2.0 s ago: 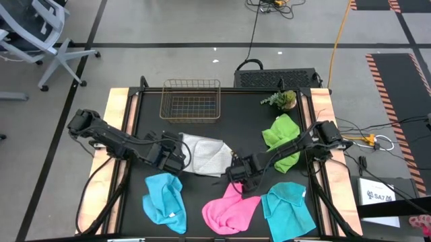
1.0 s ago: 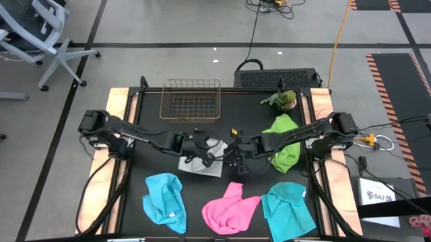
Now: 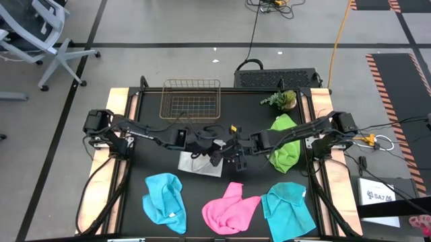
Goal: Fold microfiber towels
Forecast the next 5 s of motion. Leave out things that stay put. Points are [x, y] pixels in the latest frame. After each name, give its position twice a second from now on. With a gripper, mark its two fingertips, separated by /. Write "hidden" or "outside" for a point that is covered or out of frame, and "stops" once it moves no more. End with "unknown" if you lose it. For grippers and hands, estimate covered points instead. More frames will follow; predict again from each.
left gripper: [219, 157]/[222, 148] [218, 156]/[220, 148] [214, 153]/[216, 146] [208, 150]/[209, 143] [204, 148]/[204, 140] [199, 146]/[199, 138] [196, 150]/[198, 142] [195, 158]/[198, 150] stops
right gripper: [215, 155]/[215, 150] [212, 153]/[212, 147] [217, 152]/[217, 142] [224, 149]/[227, 137] [228, 149]/[231, 136] [228, 152]/[230, 141] [228, 153]/[230, 144] stops

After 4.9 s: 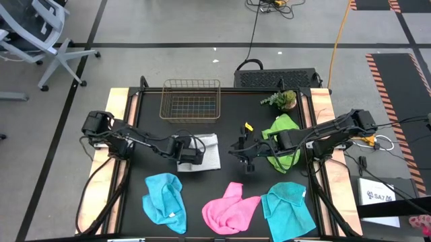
left gripper: [196, 159]/[198, 151] [195, 159]/[197, 151] [199, 159]/[201, 152] [198, 159]/[200, 152] [193, 160]/[196, 152] [189, 160]/[191, 152] [185, 160]/[187, 152] [183, 159]/[185, 151] stops
right gripper: [228, 153]/[230, 146] [228, 153]/[230, 146] [228, 153]/[230, 146] [228, 153]/[230, 146] [228, 153]/[230, 146] [228, 153]/[230, 146] [226, 154]/[228, 147] [216, 159]/[218, 151] [206, 164]/[207, 156] [210, 163]/[210, 157] [221, 160]/[220, 155]

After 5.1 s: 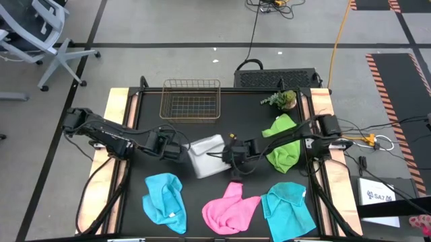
white towel: [208, 157] [212, 155] [217, 154] stops
left gripper: [180, 157]/[182, 149] [186, 162]/[190, 148] [191, 167]/[197, 147] [194, 170]/[200, 146] [197, 173]/[203, 145] [198, 173]/[203, 144] [200, 170]/[204, 143] [202, 172]/[206, 144] [203, 173]/[206, 145] [204, 172]/[205, 145] [205, 169]/[204, 146]
right gripper: [223, 159]/[222, 155] [228, 157]/[227, 150] [234, 155]/[232, 145] [236, 154]/[234, 139] [237, 153]/[236, 134] [234, 152]/[236, 132] [233, 151]/[236, 131] [235, 149]/[237, 129] [231, 150]/[235, 131] [227, 151]/[231, 131] [227, 151]/[230, 133]

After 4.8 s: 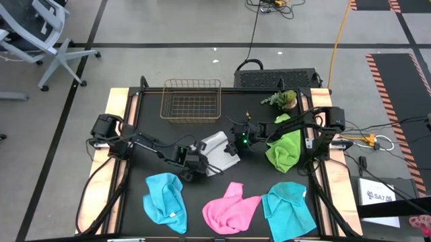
white towel: [218, 153] [218, 153] [216, 150] [213, 136] [207, 113] [203, 104] [202, 102] [202, 105] [200, 108] [199, 111] [199, 112]
left gripper: [205, 171]/[204, 146] [205, 166]/[204, 147] [209, 155]/[207, 148] [209, 142]/[208, 137] [200, 116]/[199, 112] [195, 105]/[195, 101] [193, 102]/[194, 97] [196, 107]/[196, 102] [192, 112]/[195, 100] [190, 117]/[194, 98] [198, 120]/[205, 101]
right gripper: [226, 151]/[231, 131] [228, 151]/[229, 136] [222, 147]/[223, 140] [219, 135]/[219, 129] [217, 115]/[217, 110] [212, 107]/[213, 103] [208, 104]/[209, 100] [209, 107]/[209, 102] [207, 108]/[209, 102] [212, 111]/[213, 100] [216, 120]/[217, 105]

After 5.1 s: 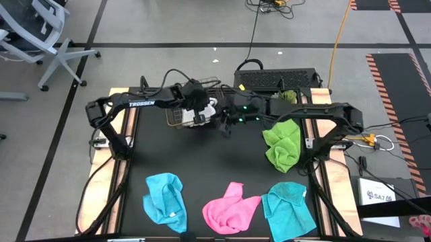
white towel: [199, 112] [199, 111] [200, 111] [201, 113] [203, 114] [203, 114] [203, 114] [204, 114] [218, 108] [217, 112] [218, 113]
wire basket: [195, 104] [196, 108] [196, 109] [195, 108] [195, 106] [195, 106] [195, 106] [197, 107] [214, 99] [212, 105] [214, 105]
left gripper: [199, 120]/[207, 102] [202, 121]/[209, 103] [199, 125]/[205, 108] [192, 133]/[197, 116] [185, 140]/[189, 124] [175, 155]/[181, 141] stops
right gripper: [216, 122]/[218, 106] [223, 122]/[224, 108] [226, 121]/[226, 107] [226, 119]/[226, 106] [227, 118]/[226, 104] [224, 120]/[224, 108] [224, 118]/[222, 109] [223, 116]/[222, 112] [224, 119]/[224, 114] [226, 122]/[226, 117] [228, 124]/[228, 117]

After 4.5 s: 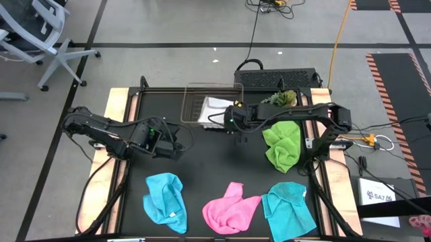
light blue towel: [165, 202] [165, 202] [165, 202] [165, 202] [165, 202] [165, 202] [165, 202] [165, 201] [165, 201] [165, 197] [165, 191]
left gripper: [176, 155]/[182, 141] [176, 156]/[182, 142] [175, 157]/[181, 143] [173, 160]/[180, 147] [165, 173]/[174, 160] [157, 186]/[167, 174] [150, 196]/[162, 185] [152, 194]/[161, 185] [154, 191]/[159, 185] [159, 184]/[163, 179] [165, 174]/[168, 170]
right gripper: [226, 122]/[226, 117] [228, 124]/[228, 117] [231, 127]/[231, 118] [233, 129]/[234, 118] [234, 128]/[234, 117] [234, 127]/[235, 116] [234, 126]/[236, 116] [234, 126]/[236, 116] [234, 126]/[236, 116] [226, 141]/[227, 129] [213, 160]/[213, 144]

